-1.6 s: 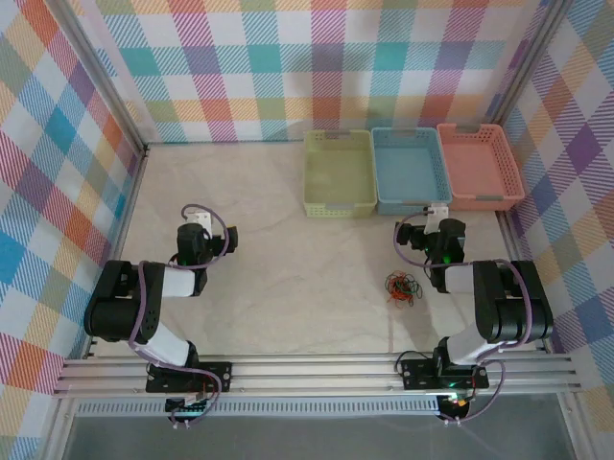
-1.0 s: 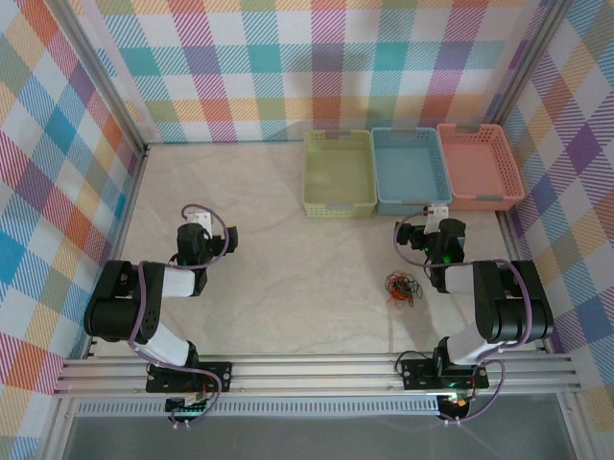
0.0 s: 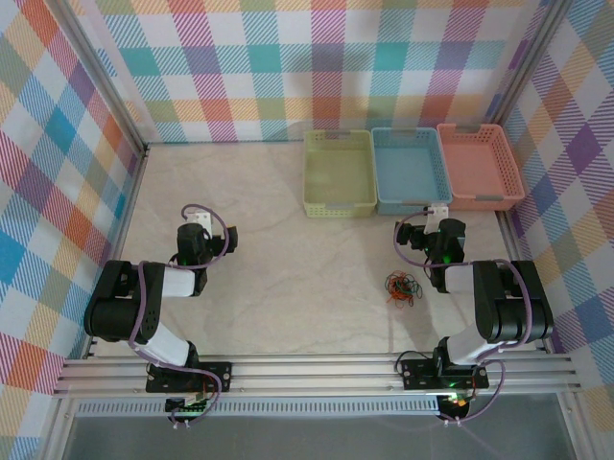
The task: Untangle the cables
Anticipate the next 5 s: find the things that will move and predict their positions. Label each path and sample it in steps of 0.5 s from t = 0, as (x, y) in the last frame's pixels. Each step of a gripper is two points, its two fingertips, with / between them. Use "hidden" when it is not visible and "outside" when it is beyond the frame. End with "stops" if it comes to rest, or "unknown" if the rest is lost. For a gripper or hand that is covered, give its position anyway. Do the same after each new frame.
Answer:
green plastic basket: (340, 172) (340, 172) (340, 172) (340, 172) (324, 172) (308, 172) (285, 176) (268, 175) stops
blue plastic basket: (411, 171) (411, 171) (411, 171) (411, 171) (396, 170) (381, 170) (357, 173) (340, 172) (335, 173) stops
pink plastic basket: (480, 167) (480, 167) (480, 167) (480, 167) (465, 166) (451, 166) (425, 168) (408, 168) stops
robot's left gripper: (198, 229)/(229, 228) (179, 197)/(212, 185) (202, 236)/(233, 227) (199, 260)/(232, 253) stops
robot's right gripper: (402, 221)/(433, 220) (420, 179)/(452, 181) (427, 163)/(451, 169) (433, 168)/(452, 173) (438, 175)/(443, 176) (413, 174)/(415, 174) (388, 177)/(390, 177) (371, 176)/(373, 176) (367, 165)/(384, 167) (386, 236)/(406, 240) (390, 276)/(412, 281)

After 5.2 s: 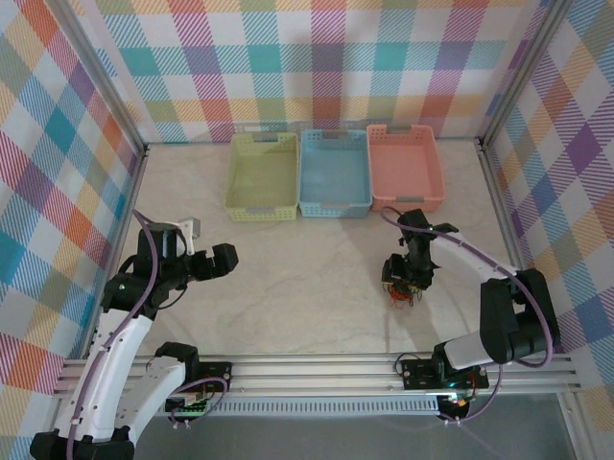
green cable: (406, 287) (373, 281) (340, 275) (314, 270) (314, 269) (314, 269) (314, 269) (315, 269) (315, 269) (310, 264) (305, 259)
orange cable: (399, 290) (367, 285) (335, 279) (309, 275) (309, 274) (309, 274) (309, 274) (310, 273) (309, 273) (305, 269) (302, 266)
black cable: (404, 287) (371, 281) (338, 276) (312, 271) (312, 270) (312, 270) (312, 270) (313, 270) (313, 270) (308, 265) (304, 260)
robot's left gripper: (201, 260)/(233, 253) (202, 260)/(234, 254) (202, 261)/(234, 254) (207, 260)/(237, 253) (258, 273)/(274, 269) (284, 286)/(297, 283) (290, 282)/(299, 280) (292, 280)/(300, 277) (296, 278)/(298, 277) (292, 266)/(292, 266) (292, 265)/(293, 265)
robot's right gripper: (388, 281)/(407, 285) (367, 280)/(370, 281) (304, 269)/(311, 268) (308, 256)/(322, 251) (326, 250)/(337, 244) (326, 246)/(336, 241) (327, 247)/(338, 243) (327, 248)/(338, 244) (327, 249)/(338, 244) (326, 249)/(336, 245) (313, 261)/(323, 247)

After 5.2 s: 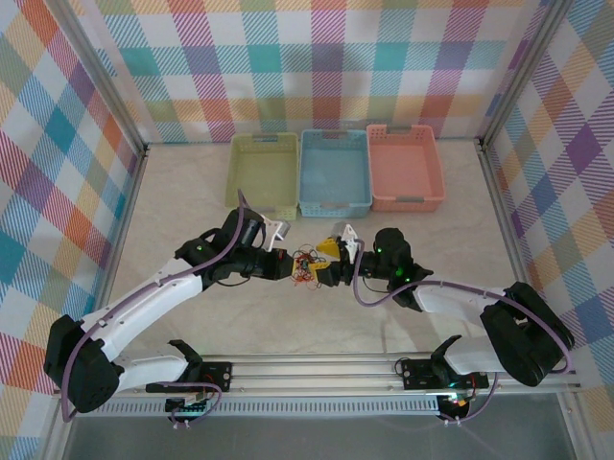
green cable: (306, 263) (305, 263) (301, 262) (301, 251) (298, 271) (306, 271) (305, 277) (300, 270) (291, 266) stops
orange cable: (304, 269) (302, 269) (300, 265) (300, 255) (297, 287) (311, 289) (309, 285) (300, 280) stops
black cable: (305, 264) (304, 264) (301, 264) (300, 253) (295, 282) (309, 285) (306, 282) (299, 275) (290, 277) stops
robot's left gripper: (294, 267)/(295, 268) (298, 273)/(298, 273) (296, 272)/(297, 272) (291, 266)/(291, 266) (290, 264)/(290, 264) (295, 259)/(296, 259) (297, 263)/(298, 263) (295, 249)/(295, 249) (260, 235)/(260, 235) (271, 262)/(298, 262) (279, 240)/(310, 241)
robot's right gripper: (310, 266)/(317, 249) (302, 262)/(309, 247) (310, 254)/(316, 247) (318, 249)/(325, 242) (327, 249)/(339, 238) (304, 259)/(309, 240) (286, 253)/(288, 239) (287, 254)/(288, 246) (297, 253)/(300, 245) (314, 242)/(320, 233) (316, 238)/(323, 230)

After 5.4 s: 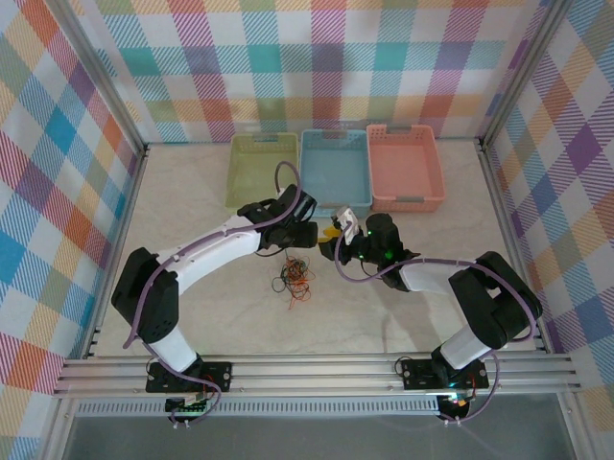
green cable: (292, 266) (301, 266) (310, 265) (298, 268) (290, 261) (301, 254) (306, 260) (301, 261) (295, 259) (289, 254) (288, 259)
orange cable: (297, 281) (305, 281) (312, 282) (298, 287) (289, 278) (304, 275) (308, 281) (301, 279) (297, 274) (294, 268) (291, 275)
black cable: (290, 277) (300, 276) (311, 274) (296, 279) (289, 270) (307, 269) (313, 278) (302, 275) (298, 270) (295, 264) (292, 272)
robot's left gripper: (286, 234)/(309, 235) (294, 235)/(295, 235) (298, 230)/(299, 230) (298, 231)/(299, 231) (287, 229)/(288, 229) (281, 226)/(282, 226) (286, 230)/(287, 230) (290, 234)/(291, 234) (281, 233)/(282, 233) (256, 235)/(257, 235) (269, 237)/(270, 237)
robot's right gripper: (317, 240)/(324, 232) (317, 240)/(324, 232) (311, 245)/(316, 234) (300, 255)/(304, 243) (307, 247)/(314, 236) (317, 241)/(327, 228) (312, 258)/(316, 242) (304, 264)/(306, 256) (305, 257)/(305, 256) (306, 247)/(306, 246) (307, 261)/(308, 257)

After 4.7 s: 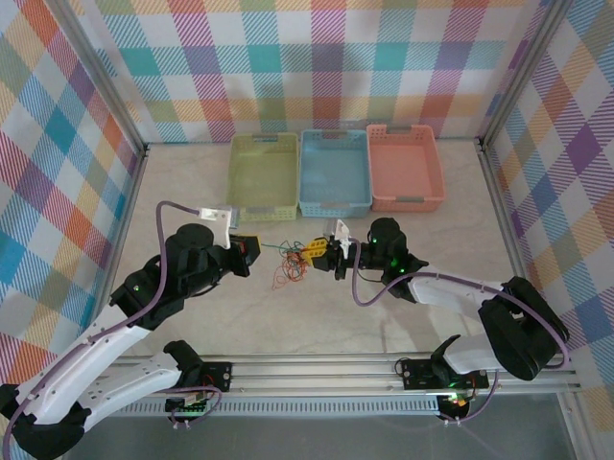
green cable: (286, 252) (291, 262) (294, 264) (291, 258) (281, 252) (266, 247) (242, 243) (211, 242) (213, 246) (259, 256) (285, 264)
orange cable: (293, 266) (292, 277) (293, 279) (298, 271) (310, 252) (316, 241) (323, 239) (329, 240) (327, 250) (325, 268) (321, 281)
black cable: (294, 262) (294, 274) (296, 276) (297, 268) (295, 260) (286, 255) (277, 248) (267, 245) (268, 257) (286, 275) (298, 285)
robot's left gripper: (257, 237)/(258, 237) (276, 237)/(277, 237) (281, 238)/(282, 238) (270, 240)/(271, 241) (248, 240)/(249, 240) (223, 237)/(224, 237) (175, 235)/(176, 235) (148, 234)/(150, 234) (144, 229)/(145, 229) (235, 224)/(236, 224) (260, 228)/(262, 228)
robot's right gripper: (305, 253)/(305, 250) (307, 263)/(308, 256) (307, 263)/(308, 259) (313, 251)/(314, 250) (344, 231)/(344, 231) (372, 228)/(373, 228) (392, 232)/(392, 232) (399, 235)/(399, 235) (401, 236)/(401, 236) (355, 227)/(366, 223) (313, 270)/(317, 251)

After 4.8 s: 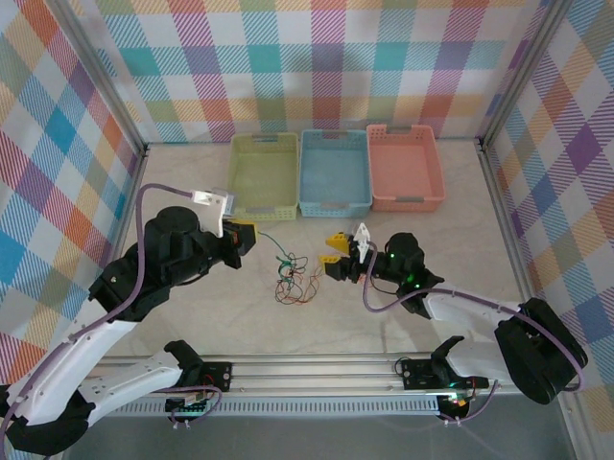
green cable: (283, 263) (288, 266) (292, 269) (288, 267) (268, 254) (245, 247) (250, 249) (269, 256) (284, 264) stops
black cable: (298, 283) (298, 287) (300, 290) (303, 282) (306, 264) (309, 261) (306, 268) (306, 273) (308, 276) stops
robot's left gripper: (255, 225)/(256, 225) (265, 231)/(266, 231) (267, 230)/(268, 230) (263, 244)/(264, 244) (229, 235)/(230, 235) (195, 228)/(196, 228) (206, 227)/(207, 227) (241, 224)/(242, 224) (259, 230)/(260, 230) stops
robot's right gripper: (319, 256)/(327, 241) (307, 272)/(309, 254) (304, 269)/(304, 268) (313, 263)/(313, 263) (348, 233)/(349, 232) (400, 222)/(401, 222) (379, 229)/(383, 229) (331, 245)/(341, 233) (292, 246)/(297, 228) (284, 260)/(287, 245) (283, 261)/(284, 258)

